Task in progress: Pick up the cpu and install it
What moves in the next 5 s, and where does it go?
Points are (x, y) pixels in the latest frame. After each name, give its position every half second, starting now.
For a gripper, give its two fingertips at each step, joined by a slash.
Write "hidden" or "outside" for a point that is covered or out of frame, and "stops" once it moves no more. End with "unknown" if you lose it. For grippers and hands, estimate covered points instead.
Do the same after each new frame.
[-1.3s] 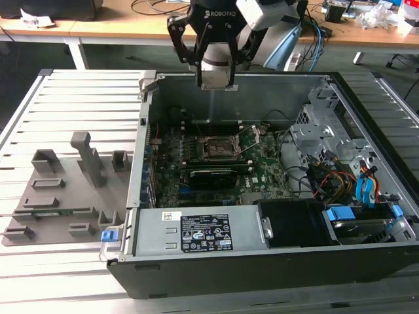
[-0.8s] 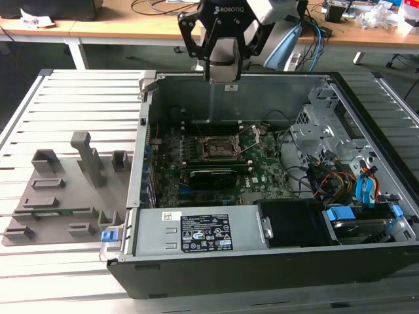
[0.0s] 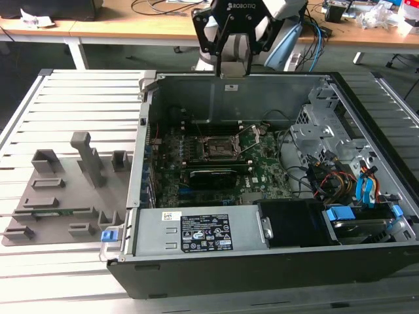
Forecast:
silver CPU chip: (232, 69) (239, 73) (246, 76) (252, 79) (251, 83) (250, 87) (248, 91) (245, 94) (243, 97) (242, 100) (242, 101)
gripper: (242, 83)/(218, 84) (250, 82)/(227, 83) (258, 86)/(235, 87) (260, 90)/(237, 92) (260, 94)/(238, 95) (260, 98)/(238, 99) (254, 100)/(232, 101) (251, 104)/(229, 105) (250, 106)/(229, 107) (250, 109)/(229, 110) (250, 110)/(229, 111)

